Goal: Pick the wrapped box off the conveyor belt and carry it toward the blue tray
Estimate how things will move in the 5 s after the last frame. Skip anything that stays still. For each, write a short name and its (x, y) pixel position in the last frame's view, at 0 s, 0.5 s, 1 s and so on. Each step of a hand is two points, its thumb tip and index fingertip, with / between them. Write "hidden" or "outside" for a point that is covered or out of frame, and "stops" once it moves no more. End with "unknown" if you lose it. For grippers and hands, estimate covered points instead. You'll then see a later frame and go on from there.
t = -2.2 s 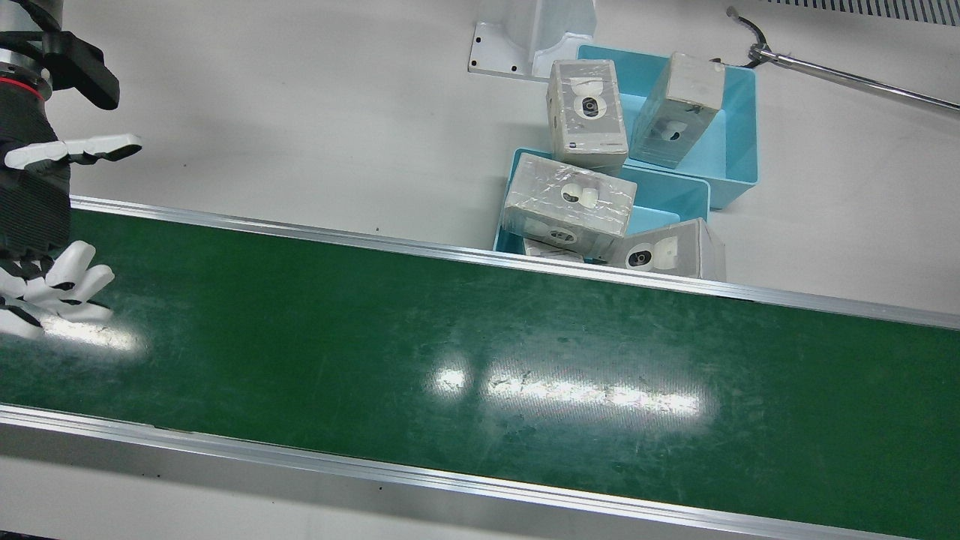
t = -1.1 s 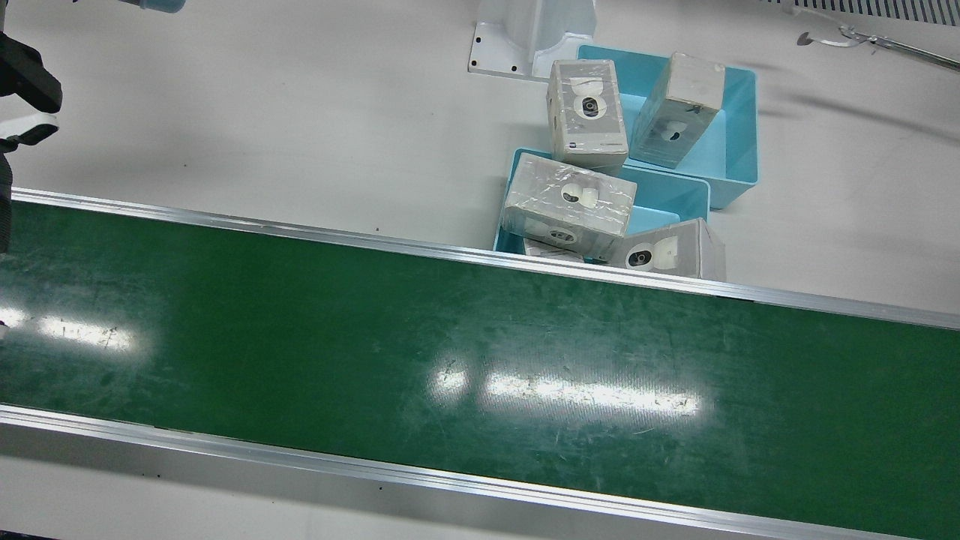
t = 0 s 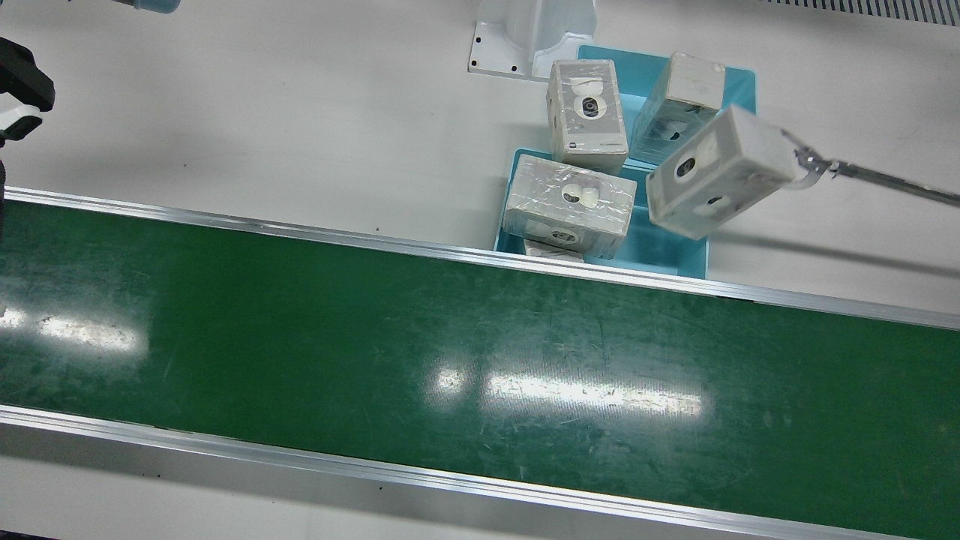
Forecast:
tall wrapped white box: hidden hidden hidden hidden hidden (940, 417) (922, 409) (905, 401) (882, 395) (857, 390) (823, 384)
wrapped white camera box: (720, 172) (731, 146) (743, 120) (742, 117) (736, 120) stops
wrapped white camera box: (569, 207) (569, 207) (569, 207) (570, 208) (573, 209) (579, 205) (612, 169) (646, 132) (655, 121) stops
wrapped white camera box: (550, 229) (550, 229) (550, 229) (550, 229) (550, 229) (550, 229) (550, 229) (550, 229) (550, 229) (552, 230) (573, 236)
long metal grabber tool: (855, 172) (848, 151) (842, 129) (822, 159) (798, 203) (781, 235) (806, 189) (832, 143) (807, 173) (766, 232) (774, 241)
five-fingered robot hand: (41, 118)/(0, 318) (47, 123)/(11, 313) (54, 128)/(23, 307) (58, 131)/(25, 308) (61, 133)/(24, 311) (64, 137)/(23, 314) (74, 148)/(16, 321) (84, 159)/(8, 327) (92, 157)/(17, 332) (102, 155)/(37, 337) (145, 198)/(109, 352)

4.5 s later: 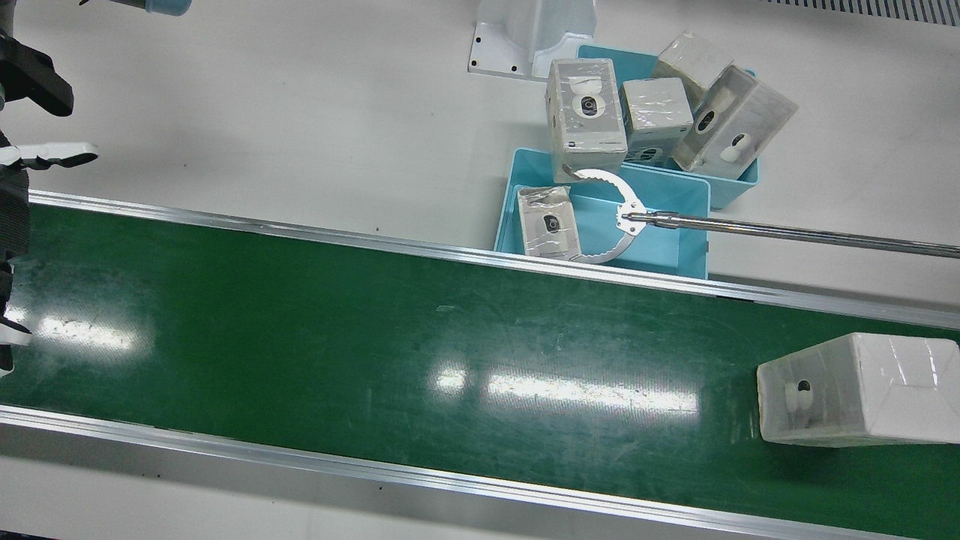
tall wrapped white box: (859, 390) (826, 385) (789, 379) (751, 374) (713, 369) (675, 363) (637, 357) (599, 352) (561, 347) (519, 341) (477, 335)
wrapped white camera box: (654, 120) (654, 120) (653, 121) (652, 122) (651, 124) (651, 125) (651, 125) (736, 138) (900, 164) (925, 170) (932, 175)
wrapped white camera box: (550, 229) (572, 236) (599, 206) (631, 149) (663, 92) (678, 66) (678, 67) (723, 89) (811, 132) (820, 163) (820, 192)
wrapped white camera box: (678, 91) (678, 91) (678, 91) (678, 91) (678, 91) (678, 91) (678, 91) (755, 95) (905, 103) (923, 111) (926, 119)
blue plastic tray: (667, 127) (667, 127) (667, 127) (667, 127) (667, 127) (667, 127) (667, 127) (740, 137) (880, 156) (899, 158) (903, 159)
long metal grabber tool: (765, 231) (773, 241) (787, 215) (804, 165) (820, 115) (836, 111) (852, 147) hidden hidden hidden hidden
five-fingered robot hand: (99, 152)/(31, 336) (141, 195)/(103, 351) (198, 217)/(174, 363) (264, 224)/(243, 374) (331, 231)/(312, 385) (365, 239)/(345, 394) (371, 249)/(348, 403) (375, 253)/(352, 405) (379, 253)/(357, 401) (383, 255)/(361, 399) (387, 256)/(365, 398)

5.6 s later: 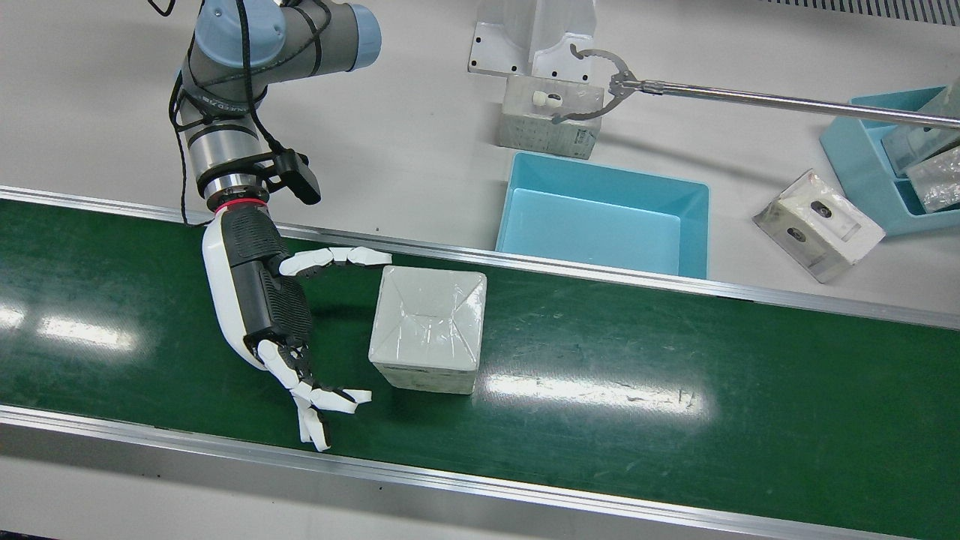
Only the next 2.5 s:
tall wrapped white box: (429, 328) (418, 305) (407, 282) (412, 253) (501, 194) (590, 134)
wrapped white camera box: (819, 226) (852, 250) (886, 273) (914, 293) stops
wrapped white camera box: (550, 117) (662, 165) (773, 212) (866, 252) stops
long metal grabber tool: (758, 99) (811, 102) (865, 105) (905, 102) (868, 69) (832, 35)
five-fingered robot hand: (391, 258)/(370, 396) (401, 239)/(382, 369) (411, 220)/(393, 342) (429, 195)/(416, 309) (494, 138)/(504, 247) (558, 82)/(591, 186)

